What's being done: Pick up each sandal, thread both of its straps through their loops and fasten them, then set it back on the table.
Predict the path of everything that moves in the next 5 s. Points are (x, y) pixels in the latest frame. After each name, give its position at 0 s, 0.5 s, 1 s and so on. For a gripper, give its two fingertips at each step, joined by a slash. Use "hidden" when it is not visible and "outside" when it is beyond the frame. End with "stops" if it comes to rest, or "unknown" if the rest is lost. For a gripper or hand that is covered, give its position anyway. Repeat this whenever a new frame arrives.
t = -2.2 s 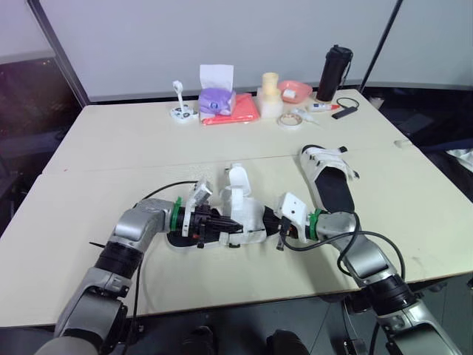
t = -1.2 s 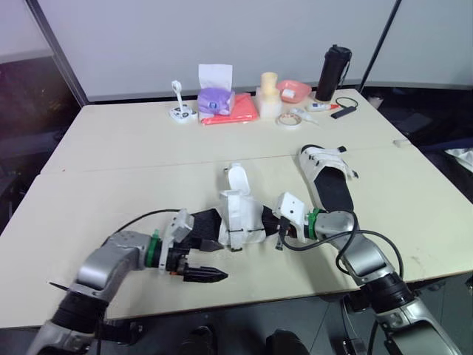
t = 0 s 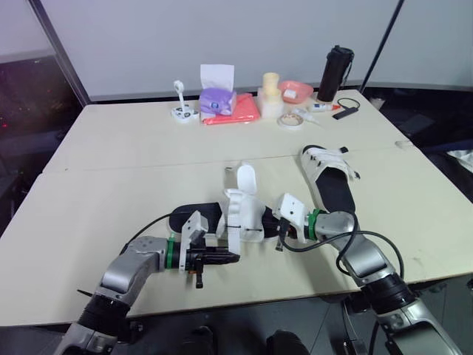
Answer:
left gripper: (240, 258)/(239, 256) (233, 278)/(232, 275) (232, 262)/(231, 258) (236, 222)/(235, 219) (236, 201)/(234, 198) (242, 205)/(241, 202) (245, 202)/(242, 199) (242, 192)/(233, 187) (239, 181)/(225, 175) (244, 184)/(232, 178) (245, 184)/(238, 179)
right gripper: (262, 218)/(262, 225) (261, 218)/(261, 225) (260, 218)/(261, 225) (260, 219)/(261, 226) (261, 220)/(262, 226) (263, 221)/(263, 227) (263, 221)/(264, 228) (265, 222)/(265, 229) (266, 223)/(266, 230) (267, 227)/(267, 233) (268, 229)/(268, 235)

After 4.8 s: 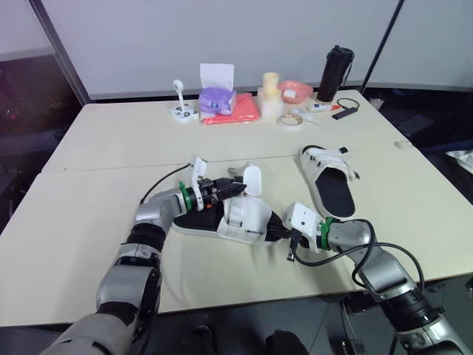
left gripper: (247, 186)/(236, 180) (242, 180)/(240, 179) (238, 167)/(236, 166) (237, 168)/(236, 167) (236, 169)/(235, 168) (231, 175)/(229, 173) (231, 187)/(229, 186) (232, 196)/(222, 190) (220, 195)/(211, 182) (241, 183)/(235, 179) (254, 168)/(250, 166)

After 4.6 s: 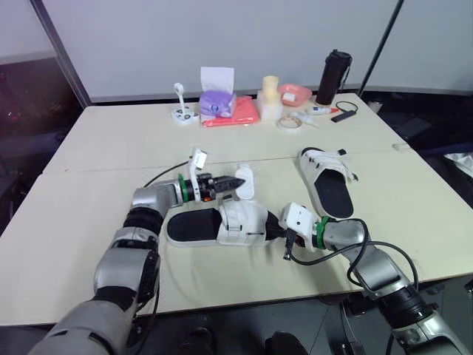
left gripper: (245, 180)/(239, 178) (256, 165)/(252, 163) (268, 149)/(265, 147) (262, 145)/(261, 143) (272, 187)/(270, 185) (277, 231)/(276, 228) (256, 264)/(268, 242) (234, 264)/(245, 235) (227, 259)/(226, 238) (264, 275)/(252, 250) (270, 269)/(261, 253)

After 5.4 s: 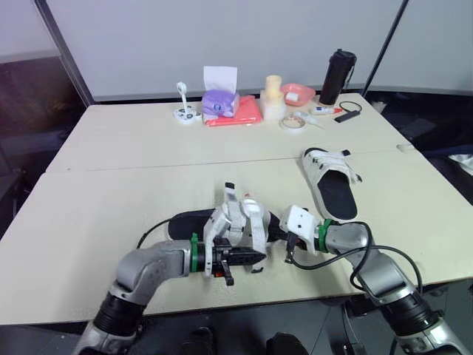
left gripper: (267, 257)/(265, 254) (233, 218)/(232, 216) (267, 203)/(265, 200) (266, 210)/(264, 208) (265, 217)/(263, 215) (263, 218)/(262, 217) (263, 220)/(261, 218) (264, 220)/(262, 219) (262, 223)/(260, 221) (259, 224)/(258, 223) (258, 221)/(256, 220)

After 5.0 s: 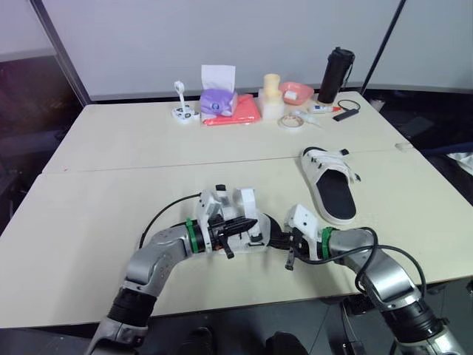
left gripper: (258, 221)/(256, 220) (259, 229)/(257, 227) (254, 223)/(253, 222) (256, 221)/(255, 219) (260, 230)/(258, 228) (261, 235)/(260, 233) (260, 236)/(259, 234) (259, 237)/(258, 235) stops

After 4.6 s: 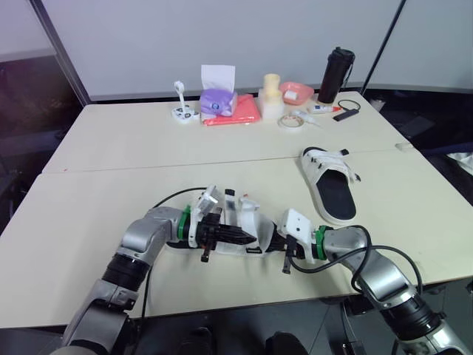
left gripper: (257, 240)/(256, 238) (257, 238)/(255, 237) (257, 237)/(255, 235) (256, 235)/(255, 234) (259, 236)/(257, 235) (260, 236)/(258, 235) (257, 237)/(256, 236) (256, 242)/(255, 240) (254, 237)/(254, 235) (254, 238)/(254, 236) (253, 240)/(258, 228)

